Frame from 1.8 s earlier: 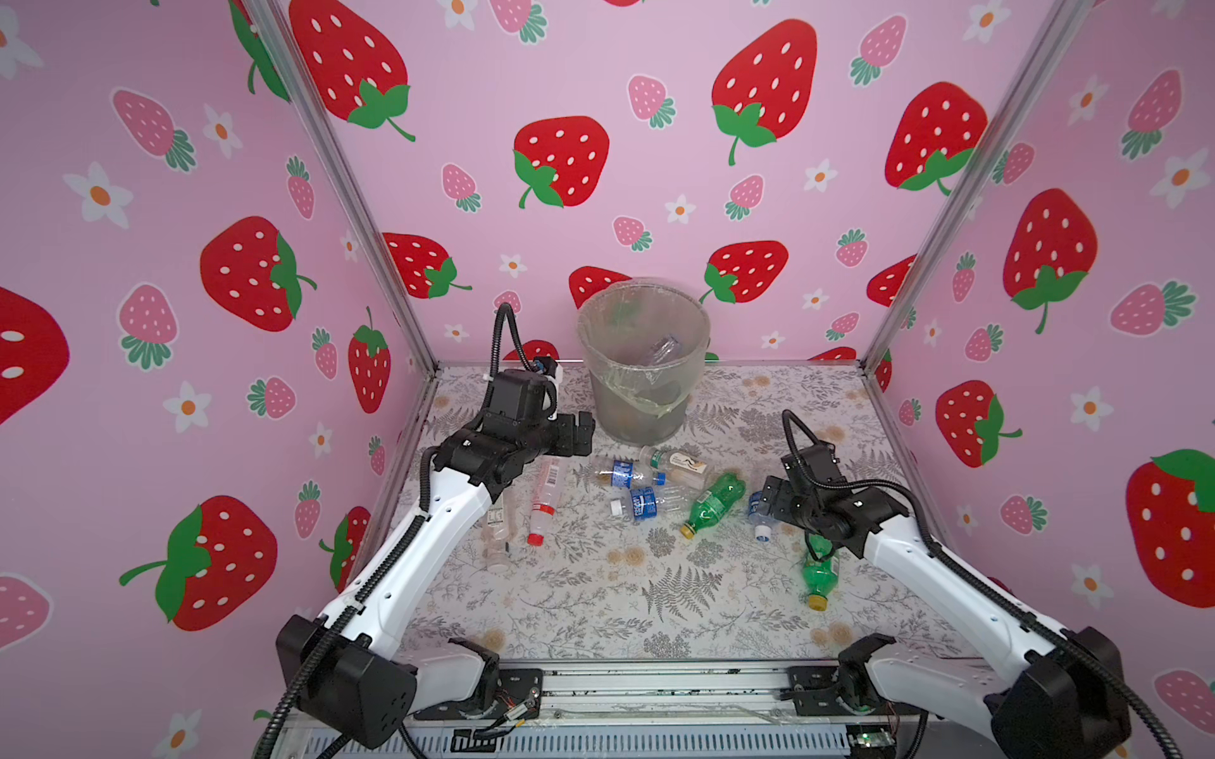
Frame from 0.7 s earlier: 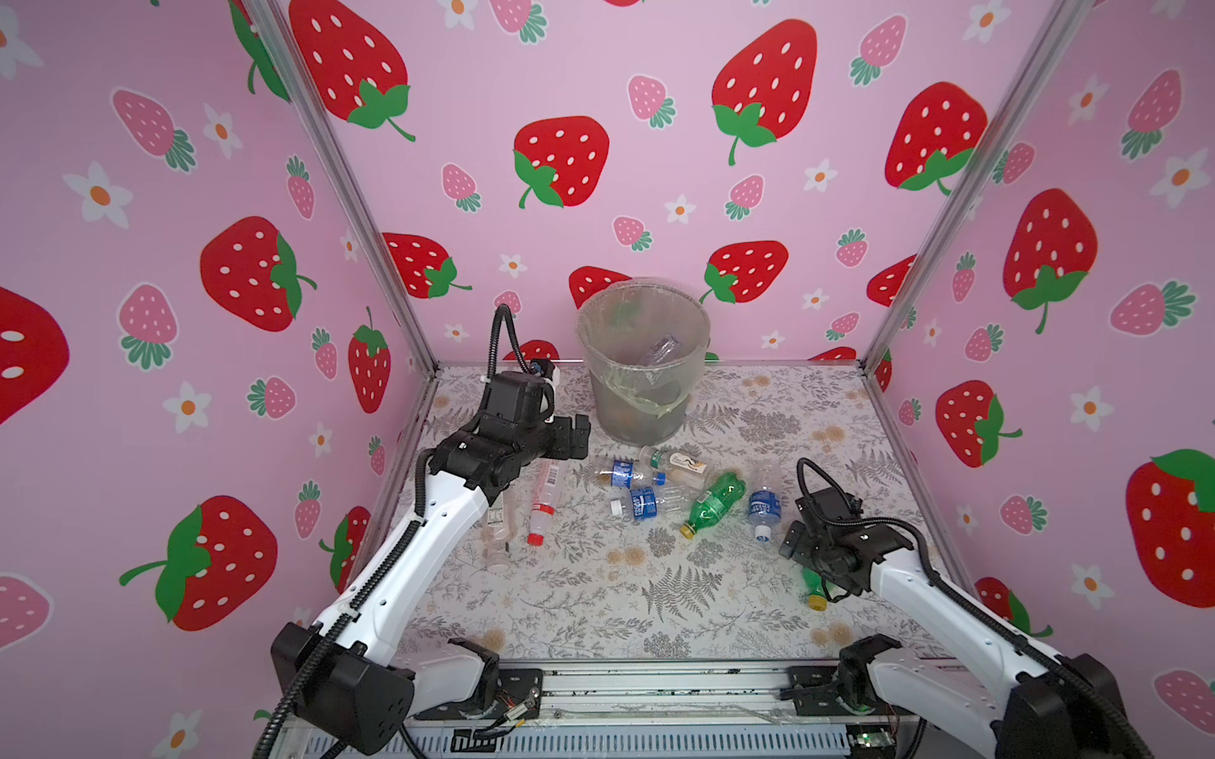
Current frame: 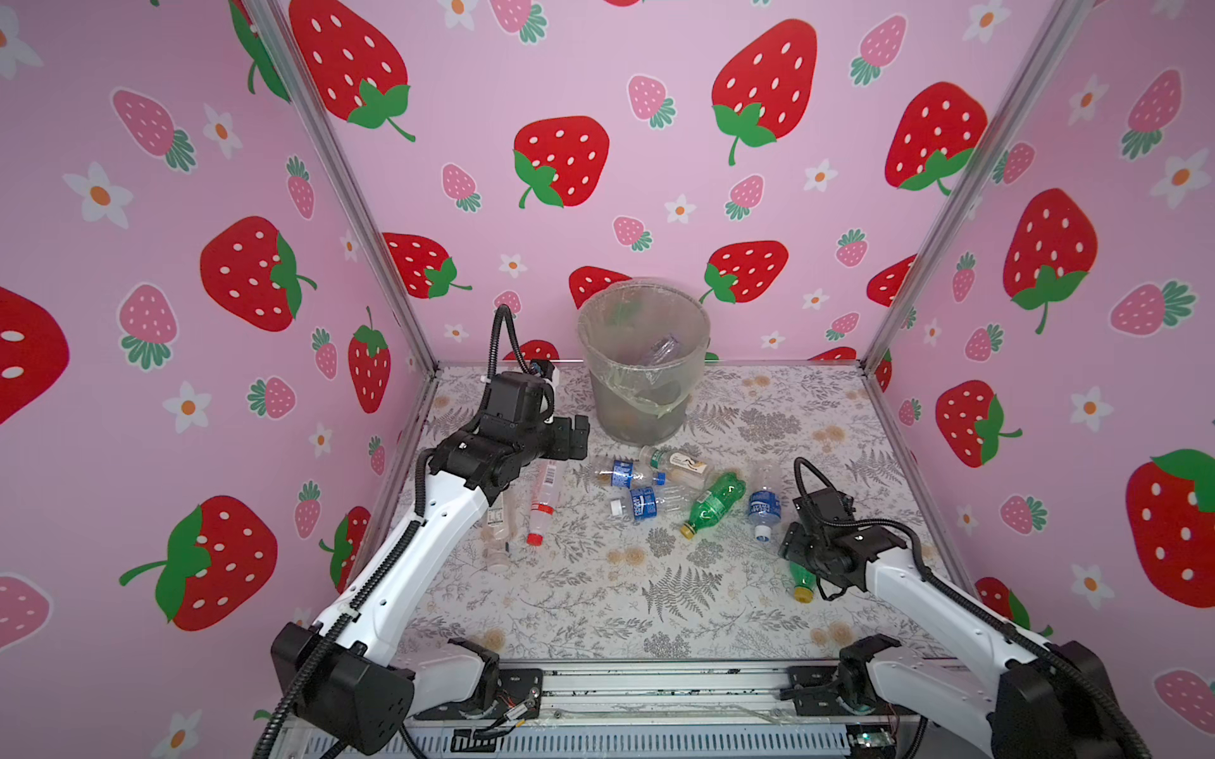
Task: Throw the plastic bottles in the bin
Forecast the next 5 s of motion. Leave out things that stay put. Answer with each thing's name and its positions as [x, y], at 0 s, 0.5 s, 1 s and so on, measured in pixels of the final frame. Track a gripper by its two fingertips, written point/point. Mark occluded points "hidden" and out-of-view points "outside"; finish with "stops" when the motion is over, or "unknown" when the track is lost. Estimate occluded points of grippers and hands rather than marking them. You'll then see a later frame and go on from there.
green bottle with yellow cap: [803, 562] [800, 559] [801, 539] [814, 505] [808, 476] [774, 439] [740, 402] [720, 383] [704, 368] [623, 334] [634, 359]
robot's right gripper: [788, 541]/[822, 563] [789, 543]/[815, 559] [790, 527]/[816, 540] [802, 495]/[829, 507] [797, 472]/[823, 481] [772, 444]/[795, 452] [733, 399]/[755, 404] [690, 365]/[712, 367] [694, 364]/[717, 366] [625, 280]/[669, 282] [649, 309]/[693, 309]

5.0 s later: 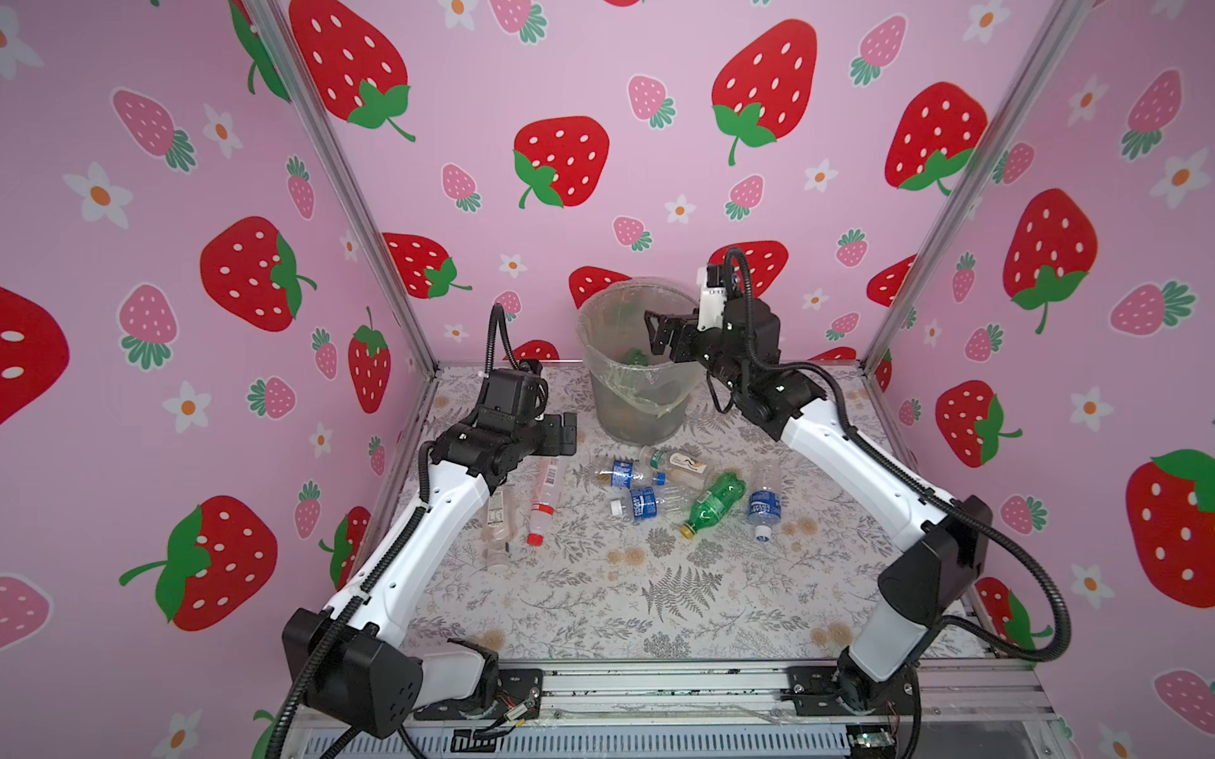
robot's left gripper: [523, 425]/[573, 427] [515, 422]/[566, 422] [506, 427]/[557, 422] [496, 452]/[545, 440] [481, 499]/[530, 483] [477, 515]/[524, 496] [480, 521]/[525, 504] [482, 527]/[525, 511] [481, 527]/[518, 513] stops
robot's right gripper: [649, 309]/[693, 309] [677, 345]/[722, 344] [704, 384]/[750, 382] [715, 419]/[761, 415] [718, 456]/[762, 449] [713, 467]/[755, 458] [708, 472]/[748, 461] stops

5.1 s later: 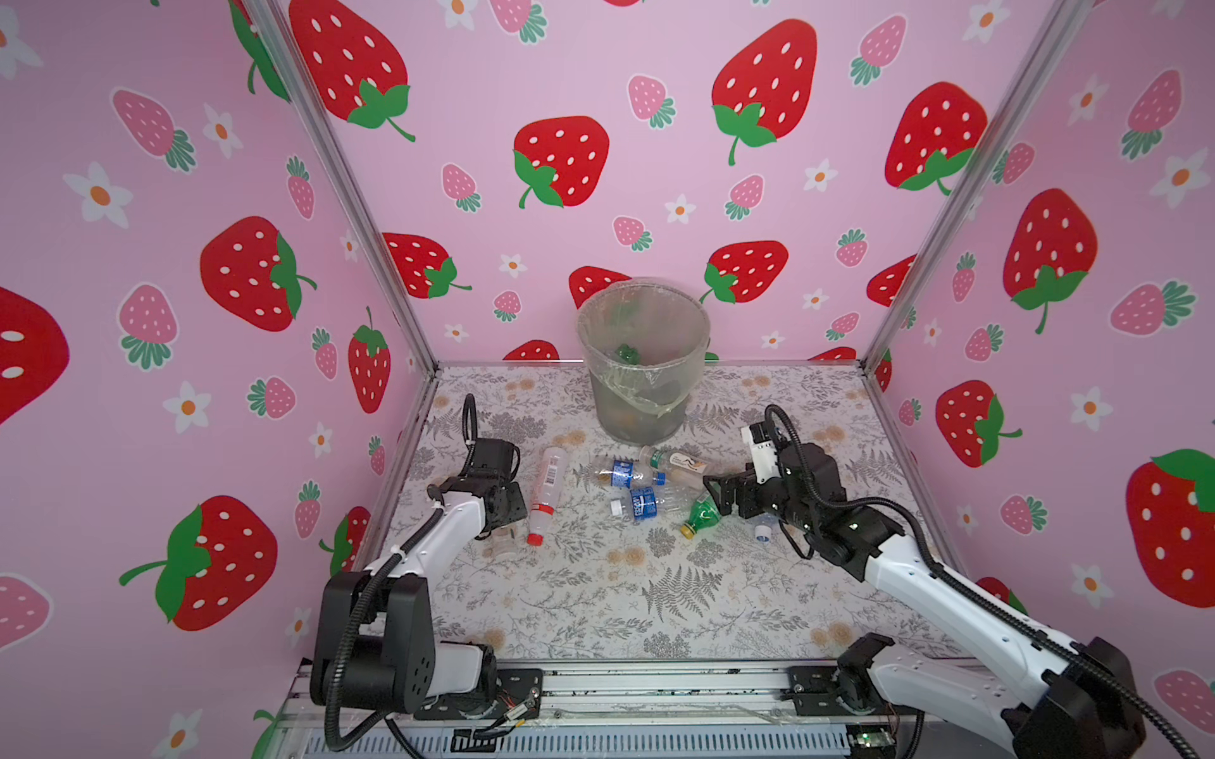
clear bottle with white label: [503, 507] [512, 488] [524, 453] [536, 401] [542, 381] [547, 387] [610, 315] [642, 355] stops
robot's left gripper: [488, 517]/[514, 508] [499, 493]/[524, 484] [517, 461]/[540, 452] [530, 405]/[552, 398] [534, 387]/[557, 383] [535, 401]/[559, 397] [596, 291]/[634, 285] [576, 298]/[622, 292] [515, 342]/[566, 333] [516, 394]/[565, 388] [513, 416]/[562, 413]
robot's right gripper: [703, 476]/[743, 467] [705, 474]/[745, 466] [714, 474]/[756, 470] [718, 476]/[760, 473] [718, 476]/[760, 473] [719, 477]/[761, 474] [722, 475]/[764, 473] [728, 472]/[771, 471] [728, 473]/[772, 473] [724, 467]/[767, 470] [730, 462]/[773, 469]

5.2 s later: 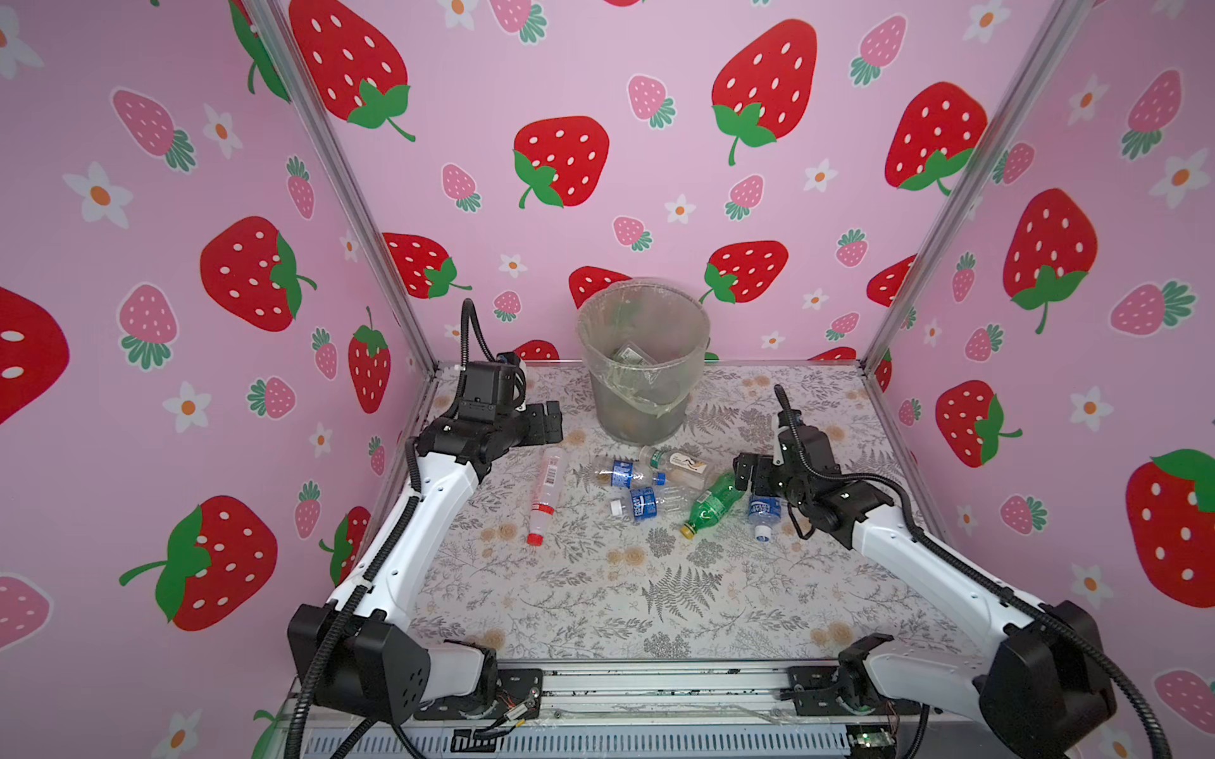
clear bottle with blue label: [763, 505] [763, 505] [763, 505] [763, 505] [765, 503] [771, 494] [773, 477] [767, 453] [759, 420] [739, 404] [700, 387]
robot's right gripper: [736, 458]/[780, 465] [749, 464]/[793, 472] [749, 485]/[793, 494] [748, 492]/[785, 499] [750, 494]/[777, 499] [758, 483]/[784, 488] [762, 467]/[787, 472] [749, 453]/[772, 455] [750, 414]/[773, 415] [735, 397]/[757, 397] [697, 373]/[721, 369]

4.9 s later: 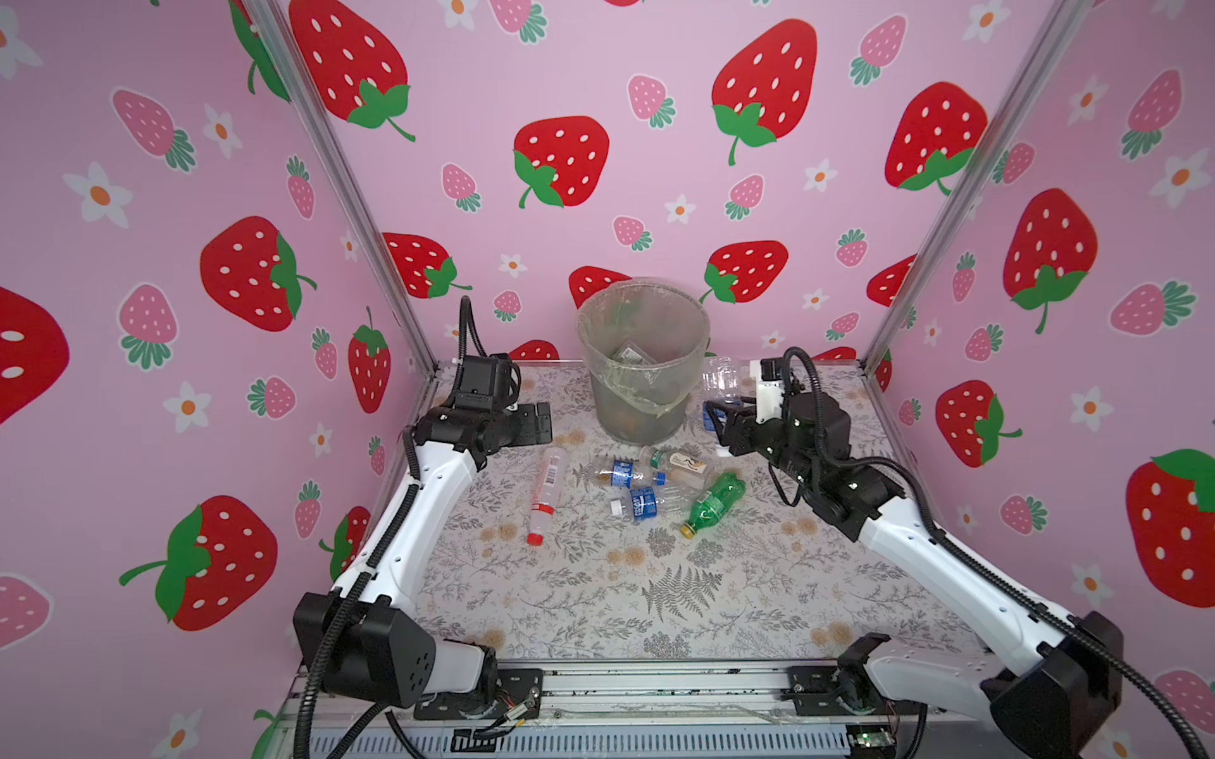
clear bottle with blue label: [721, 402] [641, 345] [643, 384] stops
robot's left gripper: [497, 426]/[547, 422] [491, 427]/[541, 420] [490, 427]/[539, 420] [492, 427]/[541, 420] [492, 427]/[541, 420] [501, 432]/[549, 427] [509, 485]/[556, 476] [519, 521]/[564, 512] [518, 528]/[560, 521] [528, 531]/[556, 527] [544, 521]/[551, 520]
robot's right gripper: [710, 401]/[734, 398] [637, 284]/[680, 279] [680, 331]/[726, 324] [711, 388]/[757, 383] [722, 422]/[766, 421] [728, 445]/[772, 444] [718, 461]/[760, 454] stops

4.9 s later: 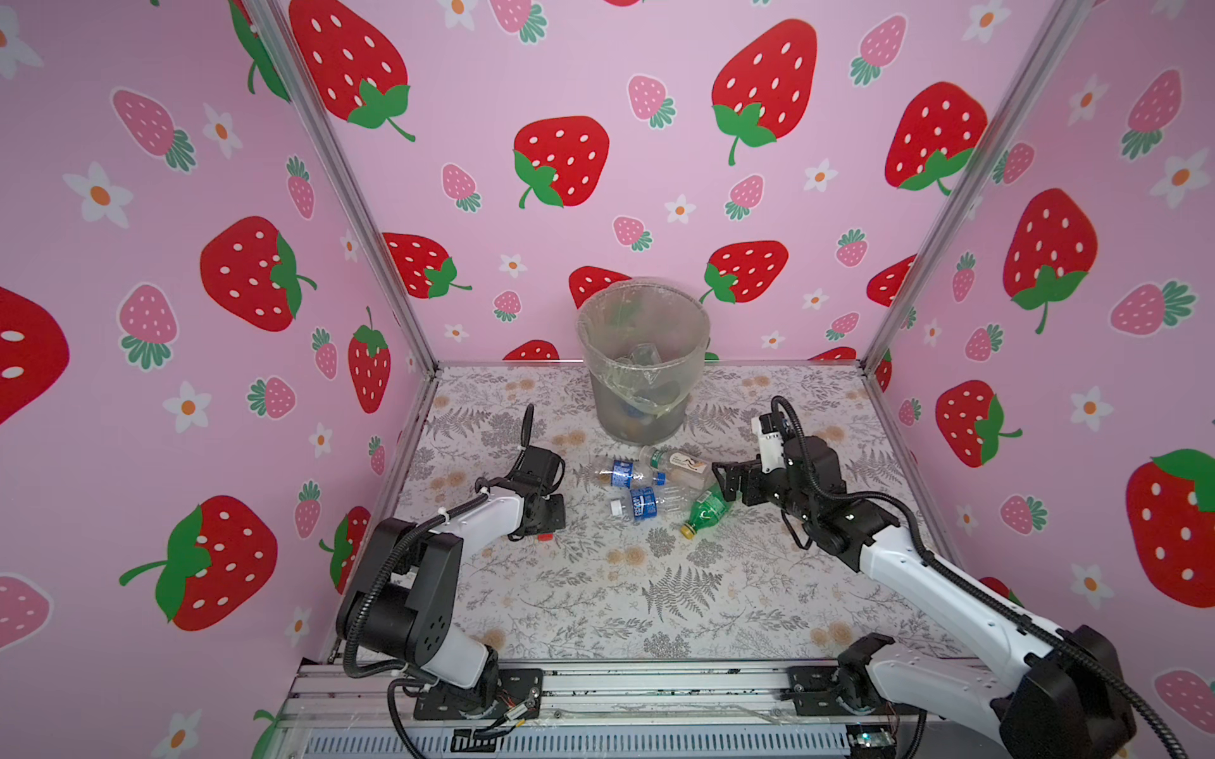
clear bottle with red cap: [551, 490] [551, 478] [551, 461] [546, 434] [536, 425] [547, 370] [589, 319] [650, 333] [664, 361] stops
robot's left gripper: [544, 521]/[549, 521] [543, 511]/[553, 509] [554, 496]/[563, 494] [554, 467]/[564, 465] [545, 459]/[554, 457] [550, 455]/[560, 453] [609, 304]/[635, 298] [609, 335]/[650, 323] [549, 343]/[593, 333] [522, 384]/[564, 370] [515, 405]/[557, 393]
robot's right gripper: [713, 462]/[754, 457] [712, 463]/[752, 458] [714, 460]/[755, 457] [714, 460]/[755, 457] [715, 462]/[756, 459] [715, 463]/[756, 461] [717, 466]/[758, 464] [721, 465]/[762, 463] [721, 464]/[763, 462] [721, 465]/[763, 466] [719, 476]/[760, 483]

